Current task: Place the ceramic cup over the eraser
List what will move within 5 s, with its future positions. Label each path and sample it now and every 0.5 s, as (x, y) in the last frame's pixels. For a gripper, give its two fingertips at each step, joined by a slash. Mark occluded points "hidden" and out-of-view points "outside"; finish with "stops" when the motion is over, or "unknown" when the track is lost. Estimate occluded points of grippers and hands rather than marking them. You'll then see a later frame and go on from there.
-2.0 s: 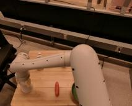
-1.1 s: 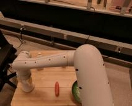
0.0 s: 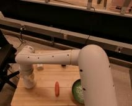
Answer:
white ceramic cup: (29, 82) (30, 80) (31, 79) (31, 78) (33, 75) (35, 70) (38, 67) (42, 64) (45, 60) (50, 57) (53, 56)
robot's right gripper: (28, 79)/(27, 79) (30, 78)/(29, 77) (30, 76)/(29, 76) (31, 75)/(30, 74) (33, 72)/(31, 72) (36, 68)/(35, 67) (39, 65)/(37, 65) (43, 62)/(42, 61) (47, 58)/(46, 58) (52, 56)/(51, 55) (54, 55)/(53, 54)

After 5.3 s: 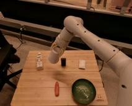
white ceramic cup: (55, 55) (57, 55) (59, 54) (61, 54) (62, 54) (63, 55) (63, 55) (63, 55) (64, 56) stops
robot's right gripper: (57, 54)/(56, 53) (60, 53)/(59, 52) (62, 53)/(62, 52) (63, 53)/(63, 52) (65, 53)/(64, 52) (65, 53)/(64, 53) (66, 54)/(65, 53) (66, 54)/(65, 53) (66, 55)/(65, 54) stops

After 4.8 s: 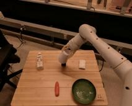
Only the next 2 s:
white ceramic cup: (65, 56) (65, 57) (65, 57) (65, 56) (67, 65)
robot's right gripper: (67, 55)/(66, 54) (67, 57)/(65, 54) (70, 59)/(64, 51) stops

